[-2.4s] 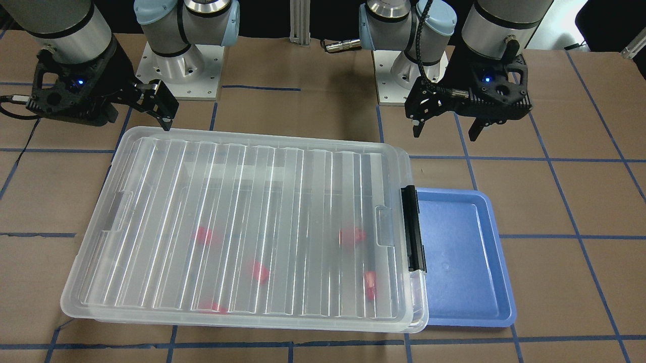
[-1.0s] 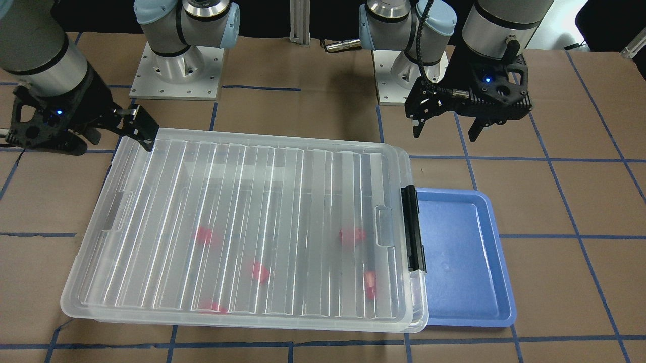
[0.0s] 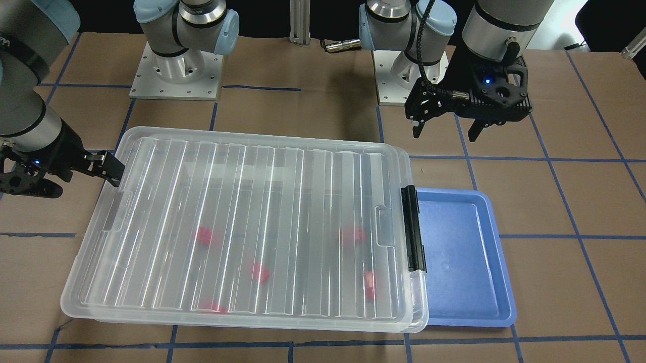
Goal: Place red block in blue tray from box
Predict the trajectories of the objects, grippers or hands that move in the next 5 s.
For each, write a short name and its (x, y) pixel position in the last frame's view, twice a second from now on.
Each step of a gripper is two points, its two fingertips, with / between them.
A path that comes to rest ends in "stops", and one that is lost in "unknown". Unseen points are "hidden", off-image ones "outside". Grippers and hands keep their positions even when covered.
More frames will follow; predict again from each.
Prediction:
clear plastic box lid: (248, 229) (243, 228) (238, 228) (210, 226) (182, 224) (166, 224) (150, 224) (134, 224) stops
robot's left gripper: (467, 139)/(417, 135) (464, 141)/(415, 137) (464, 141)/(415, 138) (466, 141)/(416, 138) (464, 140)/(414, 137) (456, 141)/(407, 133) (450, 150)/(404, 131) (438, 160)/(403, 130) (428, 168)/(408, 130) (408, 183)/(397, 144) (369, 221)/(365, 182)
robot's right gripper: (117, 183)/(72, 178) (120, 183)/(76, 179) (109, 183)/(65, 180) (82, 182)/(35, 180) (53, 178)/(4, 178) (19, 182)/outside outside outside outside (78, 132)/(24, 124) (151, 128)/(100, 119)

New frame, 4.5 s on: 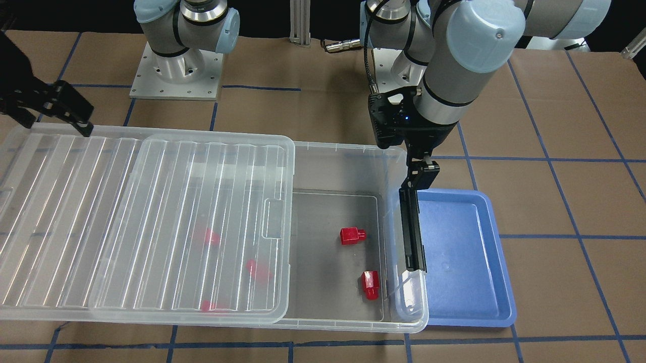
red block: (352, 236) (352, 236) (352, 236) (352, 236) (353, 235) (355, 231) (382, 225) (425, 218) (451, 221) (458, 231) (451, 234)
robot's left gripper: (404, 186)/(394, 147) (367, 224)/(364, 185) (357, 248)/(355, 210) (352, 255)/(351, 219) (351, 250)/(350, 221) (351, 243)/(350, 229) (364, 225)/(362, 210) (416, 221)/(412, 206) (461, 233)/(458, 218) (456, 239)/(454, 226) (448, 244)/(447, 231)
robot's right gripper: (87, 132)/(33, 124) (153, 128)/(102, 119) (160, 130)/(110, 122) (160, 131)/(110, 123) (159, 132)/(109, 124) (159, 131)/(108, 123) (148, 133)/(97, 125) (69, 136)/(16, 130) outside outside outside

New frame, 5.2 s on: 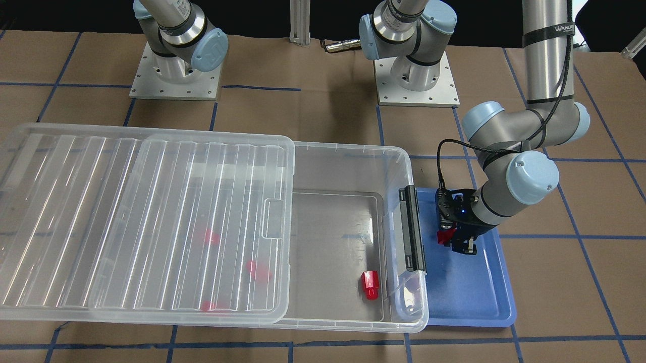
clear plastic box lid: (133, 224) (144, 224) (161, 225) (177, 226) (196, 226) (213, 227) (231, 228) (248, 230) stops
robot's left gripper: (447, 244)/(445, 231) (453, 252)/(449, 222) (466, 231)/(458, 192) (453, 189)/(435, 149) (449, 166)/(414, 132) (464, 153)/(416, 134) (461, 136)/(412, 133) (450, 126)/(402, 127) stops
robot's right gripper: outside outside (19, 175)/outside (37, 176)/outside (57, 174)/(17, 173) (71, 176)/(32, 175) (92, 179)/(53, 179) (102, 182)/(62, 181) (84, 168)/(37, 167) (137, 143)/(88, 140) (170, 132)/(120, 128)

